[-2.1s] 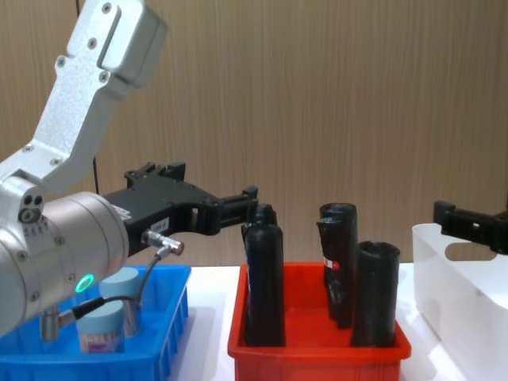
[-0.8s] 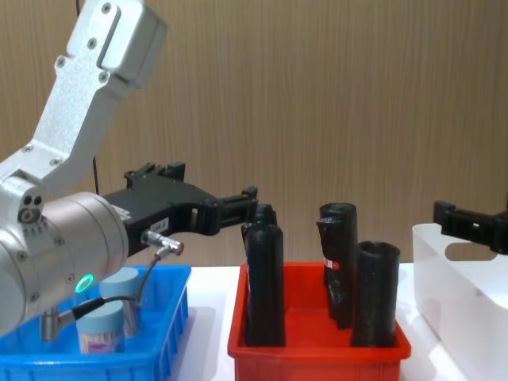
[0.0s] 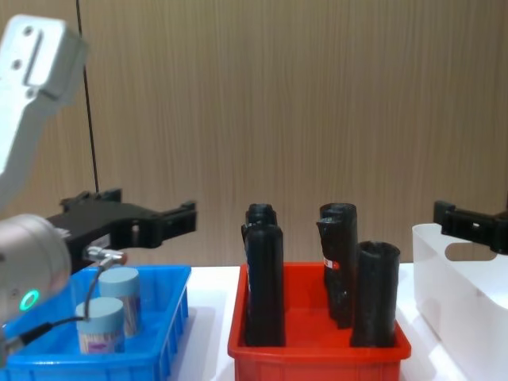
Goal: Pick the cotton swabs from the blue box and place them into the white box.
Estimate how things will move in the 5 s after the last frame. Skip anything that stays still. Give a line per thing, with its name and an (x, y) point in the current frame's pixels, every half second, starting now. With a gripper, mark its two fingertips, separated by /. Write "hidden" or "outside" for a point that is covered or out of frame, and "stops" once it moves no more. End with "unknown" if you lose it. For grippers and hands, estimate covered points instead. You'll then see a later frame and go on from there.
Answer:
cotton swab jar with blue lid: (101, 331) (101, 331) (101, 331) (101, 331) (102, 330) (105, 329) (111, 317) (125, 274) (155, 236) (199, 231) (246, 240)
left gripper: (190, 214)/(115, 199) (145, 249)/(70, 242) (125, 283)/(61, 278) (123, 302)/(72, 296) (125, 312)/(85, 305) (128, 317)/(96, 310) (134, 307)/(105, 300) (148, 261)/(115, 256) (178, 220)/(143, 213) (221, 214)/(187, 205) (266, 222)/(231, 209)

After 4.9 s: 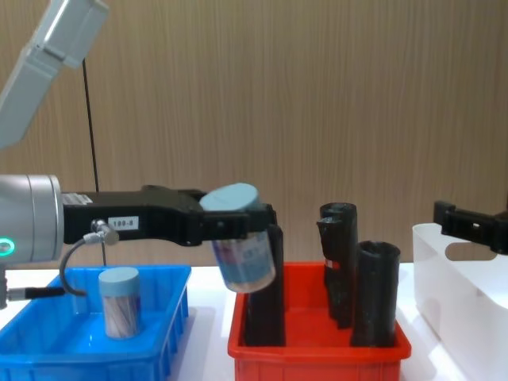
cotton swab jar with blue lid: (238, 237) (276, 249) (280, 249) (281, 249) (282, 248) (282, 248) (282, 248) (282, 248) (282, 248) (282, 248) (274, 253)
left gripper: (259, 220)/(225, 208) (293, 230)/(258, 214) (298, 229)/(262, 212) stops
right gripper: (441, 212)/(506, 206) (441, 212)/(506, 206) (441, 212)/(506, 206) (424, 231)/(490, 217) (402, 251)/(463, 228) (370, 272)/(425, 240) (339, 292)/(386, 252) (309, 302)/(352, 258) (281, 296)/(326, 254) (253, 290)/(299, 249) (247, 281)/(282, 255)

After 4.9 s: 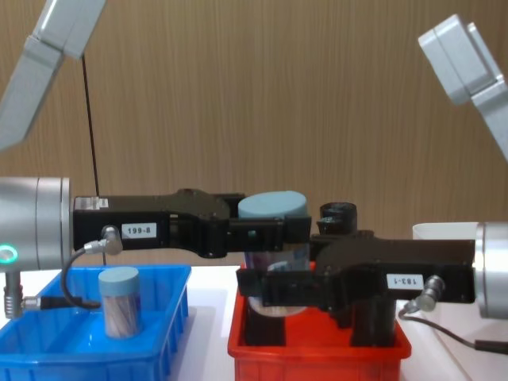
cotton swab jar with blue lid: (275, 253) (269, 254) (270, 251) (280, 248) (330, 243) (409, 228) (488, 206) hidden (505, 327) stops
left gripper: (299, 229)/(264, 211) (300, 230)/(263, 211) (301, 232)/(263, 208) (302, 234)/(263, 206) (302, 234)/(263, 206) (302, 234)/(263, 206) (302, 234)/(263, 206) (302, 234)/(263, 206) (302, 234)/(263, 206) (304, 235)/(260, 207) (303, 234)/(250, 206)
right gripper: (248, 282)/(283, 256) (244, 278)/(277, 254) (245, 274)/(279, 251) (256, 270)/(289, 248) (305, 263)/(337, 243) (384, 246)/(416, 230) (468, 220)/(500, 209) (498, 225)/(506, 218) (506, 230)/(506, 223) (500, 233)/(506, 226) (470, 232)/(506, 225)

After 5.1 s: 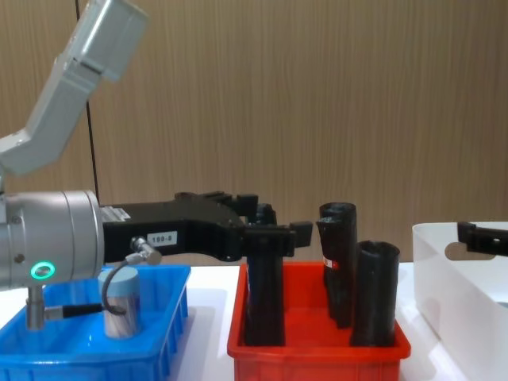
left gripper: (302, 233)/(248, 206) (294, 226)/(233, 198) (280, 216)/(214, 189) (263, 203)/(191, 178) (254, 197)/(181, 173) stops
right gripper: (465, 232)/(506, 225) (444, 217)/(506, 211) (441, 212)/(506, 206) (441, 212)/(506, 206) (441, 212)/(506, 206) (426, 226)/(493, 216) (401, 247)/(469, 233) (378, 260)/(446, 245) (361, 268)/(423, 255) (349, 275)/(397, 265) (345, 268)/(380, 260)

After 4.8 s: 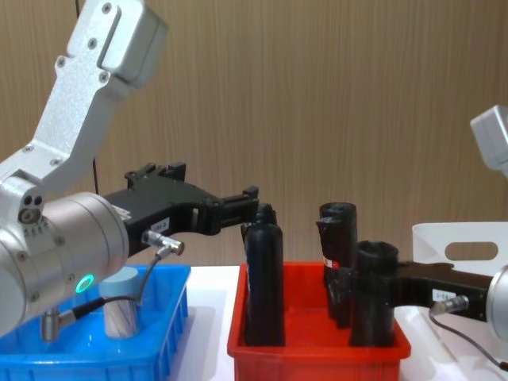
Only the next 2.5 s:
black garbage bag roll: (373, 302) (366, 287) (378, 234) (430, 168) (479, 161) (506, 182)
right gripper: (345, 278)/(381, 269) (345, 254)/(378, 246) (362, 193)/(395, 187) (415, 126)/(450, 122) (465, 121)/(491, 118) (494, 143)/(506, 141)

